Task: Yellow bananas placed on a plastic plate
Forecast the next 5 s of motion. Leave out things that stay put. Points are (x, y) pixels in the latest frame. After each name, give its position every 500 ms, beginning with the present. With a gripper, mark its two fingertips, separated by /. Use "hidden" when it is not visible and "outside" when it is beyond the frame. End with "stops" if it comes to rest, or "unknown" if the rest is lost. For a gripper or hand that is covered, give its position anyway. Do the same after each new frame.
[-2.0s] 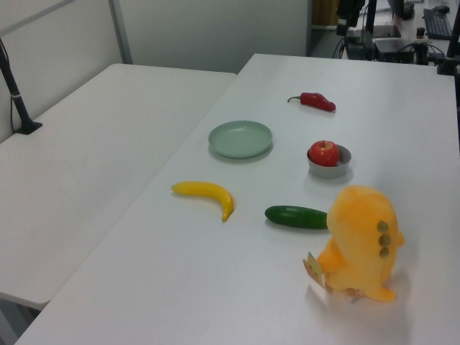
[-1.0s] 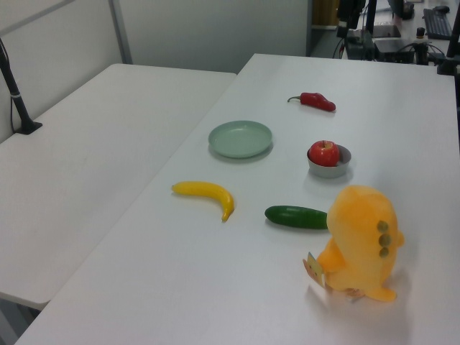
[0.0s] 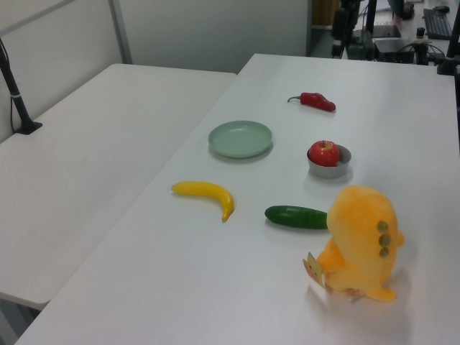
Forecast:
yellow banana: (208, 194) (208, 194) (208, 194) (208, 194) (208, 194) (208, 194) (209, 194) (210, 186) (211, 140) (230, 112) (244, 105)
gripper: (342, 48)/(333, 57) (304, 70)/(290, 80) (271, 103)/(256, 115) (247, 140)/(233, 155) (231, 165)/(213, 180) (226, 179)/(209, 195) (222, 185)/(212, 195) (219, 184)/(213, 189) (218, 131)/(211, 134) (243, 108)/(235, 111) (259, 100)/(251, 103)

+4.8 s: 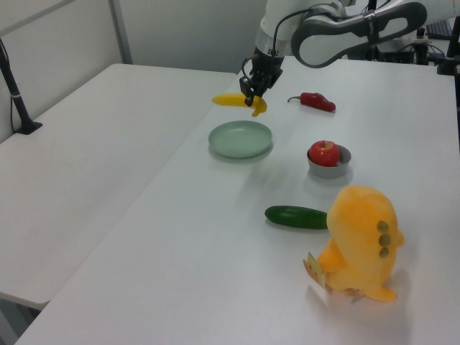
yellow banana: (242, 102) (248, 111) (248, 122) (246, 131) (246, 134) stops
gripper: (256, 101)/(248, 104) (263, 108)/(255, 111) (260, 123)/(252, 127) (258, 127)/(250, 130) (265, 123)/(244, 132) (273, 89)/(248, 97) (310, 64)/(282, 72) (356, 46)/(328, 57) (382, 34)/(357, 45) (371, 33)/(355, 43) (353, 42)/(341, 52)

